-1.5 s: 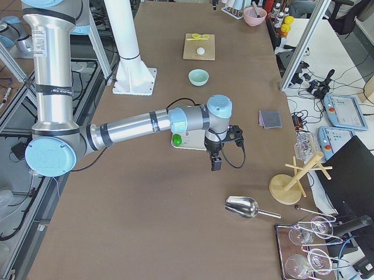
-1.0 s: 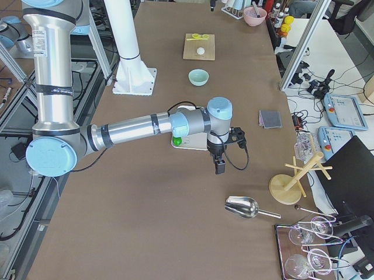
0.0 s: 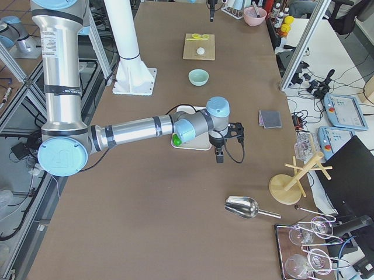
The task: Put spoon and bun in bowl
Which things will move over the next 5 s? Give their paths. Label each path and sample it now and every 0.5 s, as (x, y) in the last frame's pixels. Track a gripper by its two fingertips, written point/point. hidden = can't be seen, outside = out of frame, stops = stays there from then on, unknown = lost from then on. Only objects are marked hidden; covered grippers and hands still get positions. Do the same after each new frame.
white ceramic spoon: hidden hidden (189, 125) (189, 125) (189, 125) (190, 123) (192, 119) (190, 100) (188, 80) (194, 79) (199, 78)
right gripper: (220, 163)/(220, 160) (212, 149)/(212, 146) (204, 135)/(205, 132) (201, 130)/(201, 128) (199, 128)/(199, 126) (198, 126)/(198, 124) (199, 122)/(199, 120) (196, 103)/(197, 100) (194, 83)/(194, 81) (198, 82)/(198, 80) (202, 81)/(202, 79)
left gripper: (212, 22)/(212, 20) (208, 30)/(208, 28) (205, 39)/(205, 37) (204, 41)/(204, 39) (204, 41)/(204, 39) (205, 41)/(205, 40) (205, 41)/(205, 39) (206, 44)/(206, 42) (207, 47)/(207, 45) stops

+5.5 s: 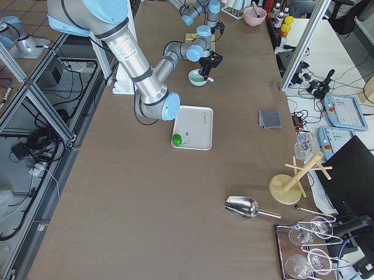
right gripper: (206, 80)/(206, 78) (205, 82)/(207, 79) (204, 83)/(207, 80) (207, 87)/(209, 84) (211, 92)/(211, 89) (215, 97)/(213, 94) (215, 102)/(212, 100) (216, 105)/(214, 102) (218, 110)/(217, 107) (222, 122)/(221, 120) (225, 145)/(226, 142)
left gripper: (207, 47)/(207, 45) (204, 50)/(204, 47) (202, 53)/(202, 50) (200, 55)/(200, 52) (198, 57)/(198, 54) (197, 59)/(197, 56) (196, 62)/(196, 59) (197, 63)/(197, 61) (200, 62)/(200, 59) (204, 53)/(204, 50) (209, 39)/(209, 37)

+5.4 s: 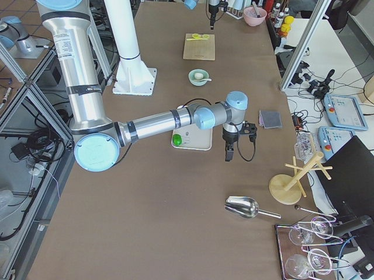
right gripper: (228, 162)/(230, 159) (229, 161)/(230, 158) (230, 160)/(231, 157) (227, 161)/(228, 158) (220, 165)/(220, 162) (214, 166)/(214, 163) (207, 167)/(208, 164) (207, 168)/(208, 165) (208, 173)/(209, 169) (209, 177)/(210, 173) (210, 180)/(210, 176)
left gripper: (212, 30)/(212, 27) (212, 26)/(212, 24) (213, 23)/(213, 21) (212, 19)/(212, 17) (211, 13)/(211, 11) (210, 11)/(210, 9) stops

